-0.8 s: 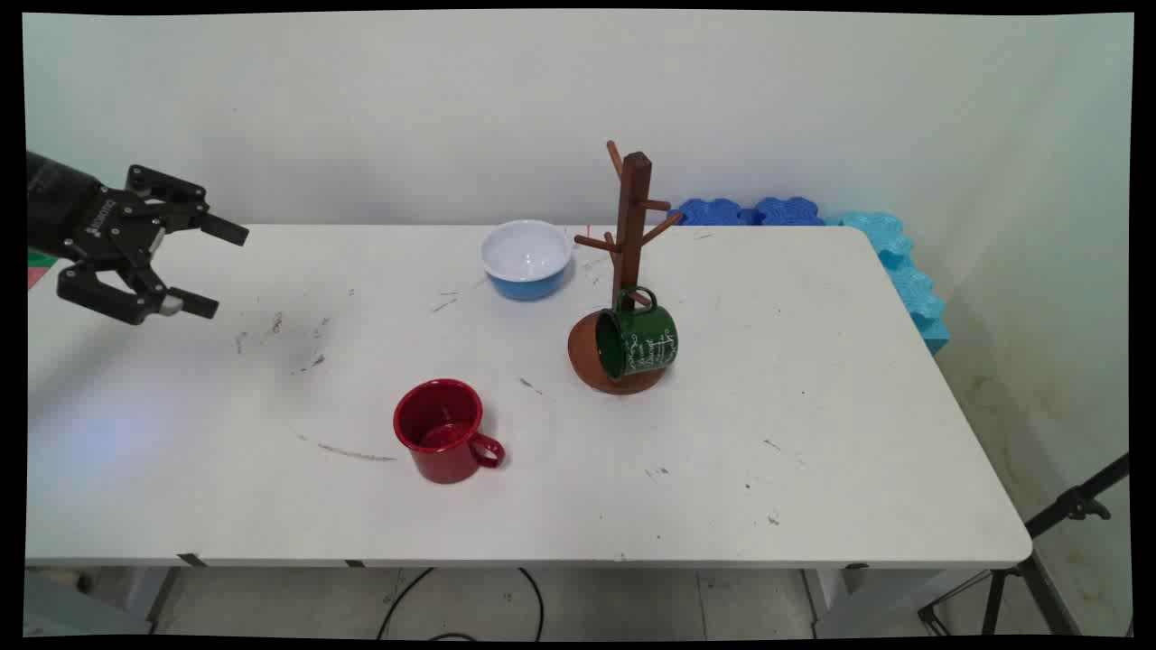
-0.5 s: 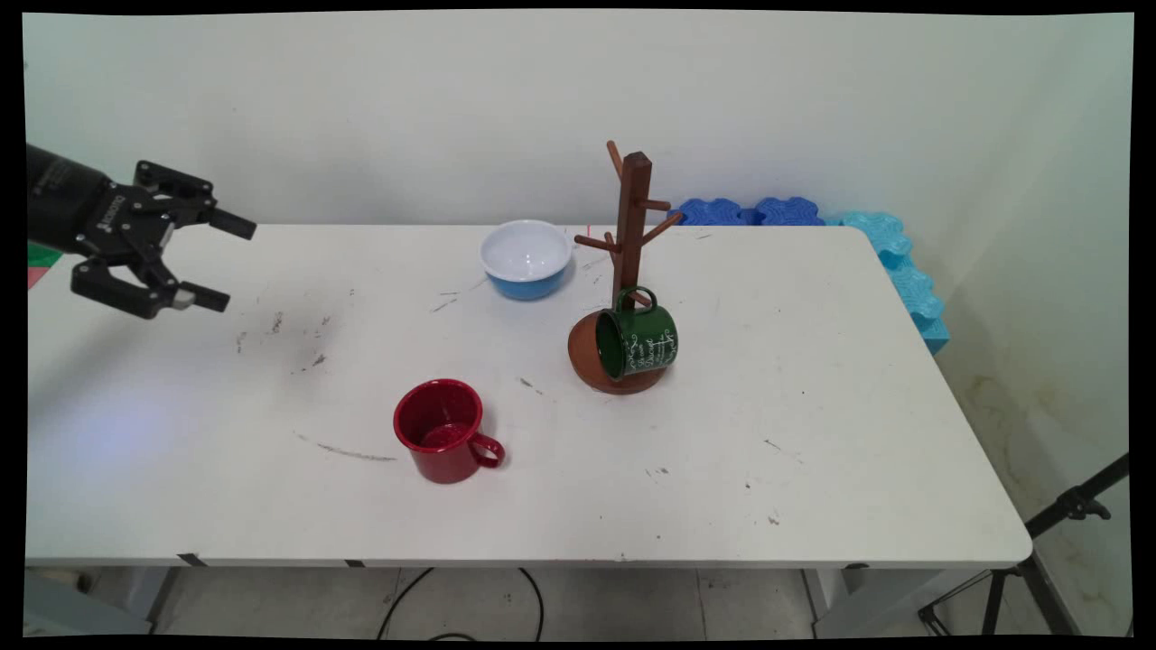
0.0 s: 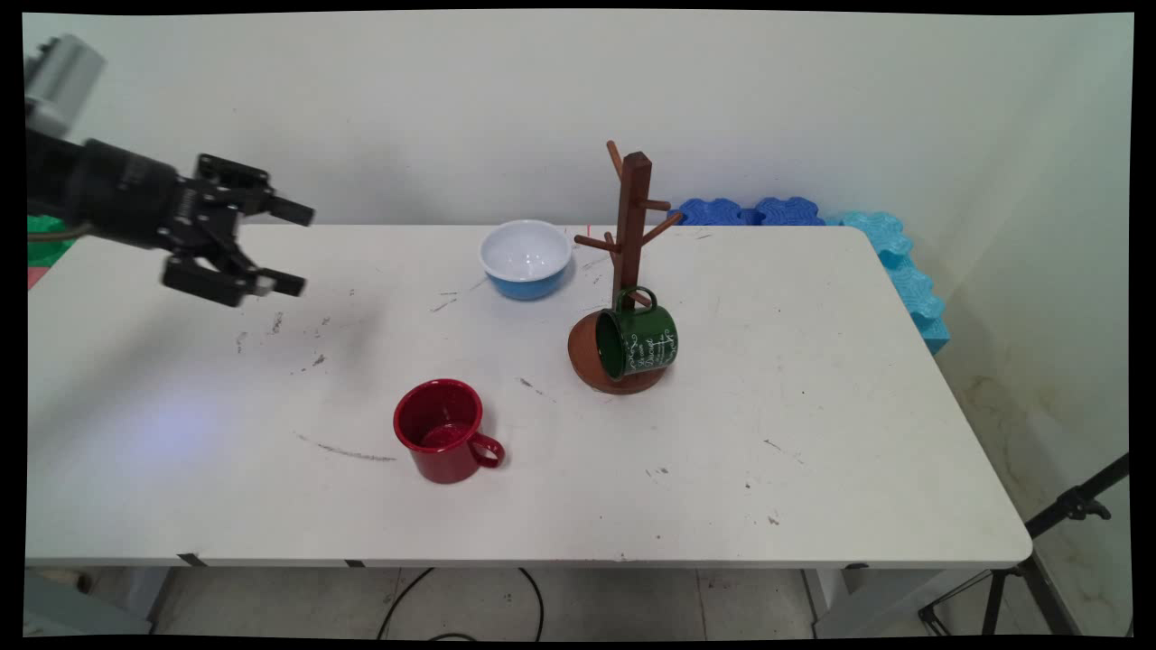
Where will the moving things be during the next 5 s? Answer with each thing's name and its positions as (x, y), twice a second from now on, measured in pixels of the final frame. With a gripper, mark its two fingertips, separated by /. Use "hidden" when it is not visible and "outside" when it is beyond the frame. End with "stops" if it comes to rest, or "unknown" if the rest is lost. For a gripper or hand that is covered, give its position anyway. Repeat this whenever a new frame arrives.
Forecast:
robot gripper: (311, 218)/(302, 285) (387, 237)/(394, 300) (458, 260)/(482, 317) (513, 294)/(547, 341) (548, 317)/(579, 355) (584, 336)/(613, 366) (616, 338)/(648, 363) (636, 338)/(668, 363) (652, 342)/(677, 360) (661, 346)/(671, 355) (666, 353)/(673, 360)

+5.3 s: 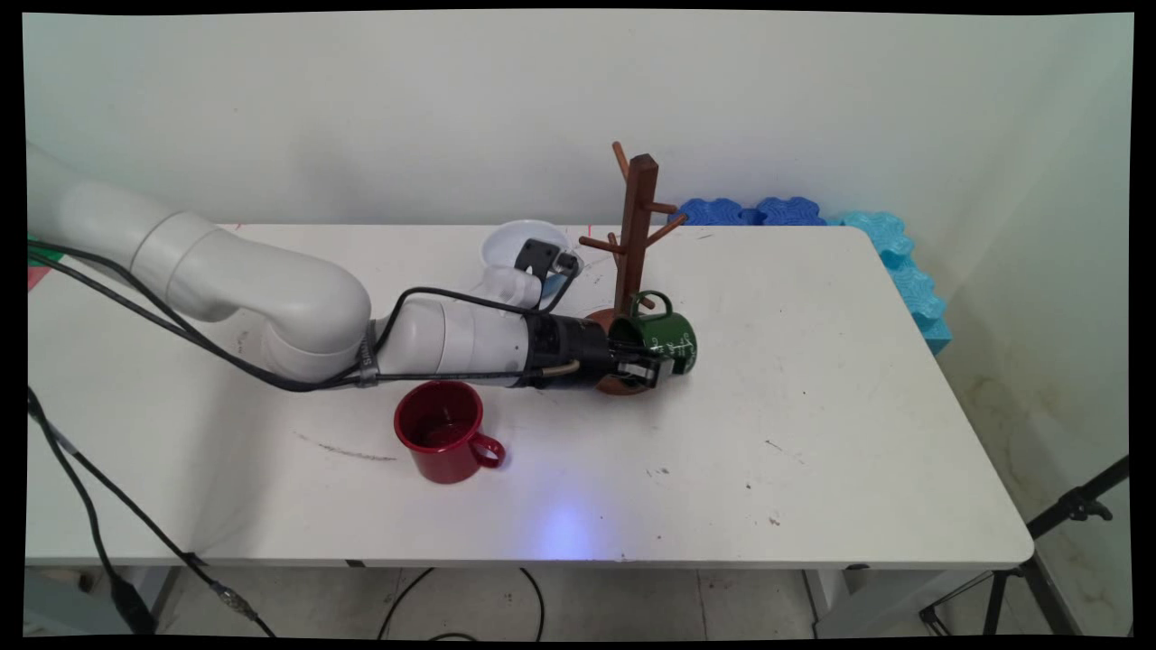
green mug: (656, 339) (674, 361) (685, 371) (676, 371) (640, 355) (591, 332) (535, 312) (478, 291) (462, 287) (466, 292) (471, 297)
robot gripper: (668, 358)/(676, 365) (687, 378)/(692, 385) (693, 387)/(698, 396) (682, 391)/(687, 400) (645, 380)/(648, 389) (591, 360)/(593, 369) (529, 338)/(530, 348) (468, 316)/(469, 327) (452, 310)/(452, 321) (459, 312)/(459, 323) (465, 314)/(465, 325)

